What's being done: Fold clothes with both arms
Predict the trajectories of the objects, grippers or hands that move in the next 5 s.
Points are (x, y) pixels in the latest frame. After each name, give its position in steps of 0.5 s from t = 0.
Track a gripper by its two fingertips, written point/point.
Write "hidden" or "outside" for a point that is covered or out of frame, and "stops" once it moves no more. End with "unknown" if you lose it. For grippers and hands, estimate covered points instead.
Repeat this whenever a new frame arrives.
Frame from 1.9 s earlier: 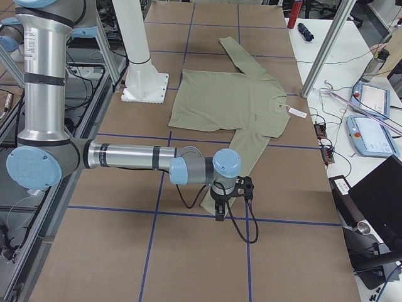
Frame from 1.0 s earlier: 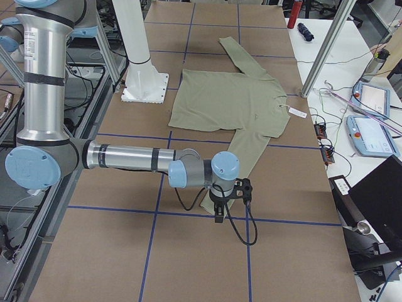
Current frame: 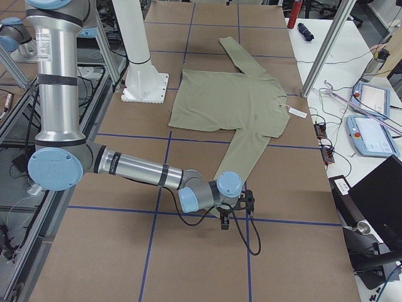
olive green long-sleeve shirt: (234, 108) (234, 108) (234, 108) (234, 108) (234, 108) (234, 108) (233, 105) (233, 102) (232, 99) stops
robot's right gripper: (223, 204)/(223, 224) (224, 207)/(224, 224) (225, 207)/(225, 223) (224, 210)/(223, 222) (223, 211)/(222, 221) (225, 209)/(225, 209) (234, 166)/(234, 166) (244, 102)/(244, 102) (254, 69)/(254, 69) (250, 67)/(250, 67) (250, 68)/(250, 69)

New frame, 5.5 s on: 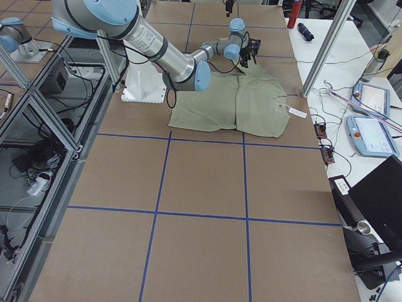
robot's left gripper: (231, 14)/(228, 17) (230, 26)/(228, 29) (229, 31)/(229, 35) (229, 34)/(229, 38) (229, 36)/(229, 39) (229, 38)/(228, 40) (230, 39)/(230, 40) (233, 37)/(233, 37) (237, 47)/(237, 47) (244, 75)/(244, 75) (246, 96)/(246, 96)
robot's right gripper: (249, 61)/(247, 68) (247, 57)/(242, 69) (245, 68)/(240, 81) (244, 71)/(238, 84) (243, 72)/(238, 85) (243, 72)/(238, 85) (243, 72)/(238, 85) (239, 80)/(234, 93) (240, 104)/(237, 119) (238, 128)/(237, 143) (236, 141)/(235, 158)

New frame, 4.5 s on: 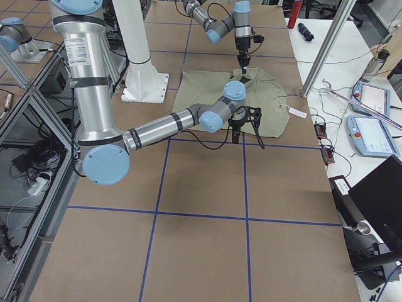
robot's left gripper: (244, 76)/(244, 76) (246, 97)/(246, 97) (244, 107)/(244, 107) (243, 108)/(248, 109) (233, 96)/(238, 98) (226, 71)/(227, 73) (225, 64)/(225, 66) stops
robot's right gripper: (238, 128)/(237, 144) (236, 141)/(235, 158) (234, 146)/(233, 162) (231, 148)/(229, 165) (228, 137)/(226, 153) (211, 112)/(203, 126) (185, 109)/(177, 120) (174, 113)/(166, 122) (173, 117)/(166, 125) (172, 121)/(166, 127) (171, 125)/(168, 128)

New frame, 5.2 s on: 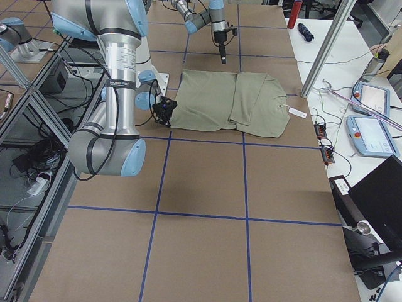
robot's left gripper: (223, 62)/(224, 64) (219, 63)/(222, 65) (200, 63)/(203, 67) (188, 65)/(192, 70) (184, 67)/(187, 73) (185, 69)/(186, 72) (185, 70)/(185, 70) (181, 63)/(181, 63) (170, 59)/(170, 59) (176, 53)/(177, 53) (204, 48)/(204, 48)
robot's right gripper: (170, 126)/(169, 127) (169, 123)/(169, 123) (168, 121)/(168, 121) (168, 121)/(168, 121) (168, 121)/(168, 121) (167, 121)/(167, 121) (168, 121)/(168, 121) (168, 117)/(168, 117) (162, 110)/(162, 110) (168, 102)/(168, 102) (193, 96)/(193, 96)

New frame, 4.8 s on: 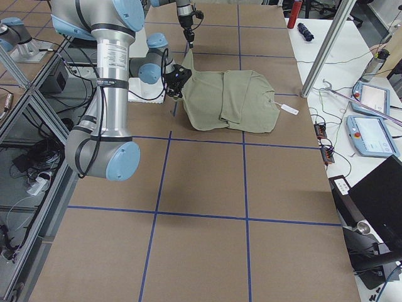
olive green long-sleeve shirt: (228, 99) (234, 100) (239, 101) (242, 102) stops
robot's left gripper: (191, 49)/(191, 49) (222, 47)/(222, 47) (243, 48)/(243, 48) (252, 54)/(252, 54) (251, 56)/(251, 56) (245, 63)/(246, 65) (243, 69)/(244, 71) (240, 72)/(241, 74) (240, 73)/(240, 73) (251, 60)/(251, 60) (257, 59)/(257, 59)
robot's right gripper: (181, 98)/(181, 98) (213, 101)/(213, 101) (243, 110)/(243, 110) (258, 116)/(258, 116) (261, 116)/(261, 116) (261, 115)/(261, 115) (261, 115)/(261, 115) (261, 114)/(261, 114) (260, 113)/(260, 113) (262, 115)/(262, 115) (265, 121)/(265, 121)

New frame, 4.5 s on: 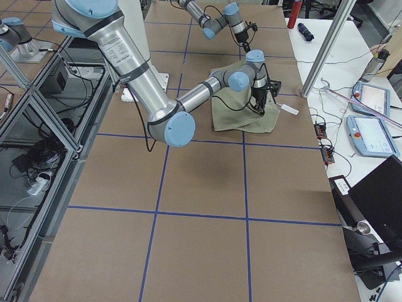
olive green long-sleeve shirt: (244, 99) (244, 100) (245, 100) (245, 100) (245, 101) (245, 101) (245, 101) (245, 101) (245, 101) (244, 102) (230, 105)
robot's left gripper: (251, 60)/(251, 60) (257, 59)/(257, 59) (260, 62)/(260, 62) (260, 63)/(260, 64) (259, 62)/(261, 64) (259, 59)/(260, 61) stops
robot's right gripper: (262, 115)/(262, 115) (265, 121)/(265, 121) (266, 127)/(266, 127) (267, 127)/(265, 130) (266, 120)/(264, 127) (246, 119)/(242, 127) (230, 120)/(223, 128) (224, 122)/(217, 129) (222, 124)/(217, 130) (218, 127)/(218, 128) (207, 122)/(206, 123)

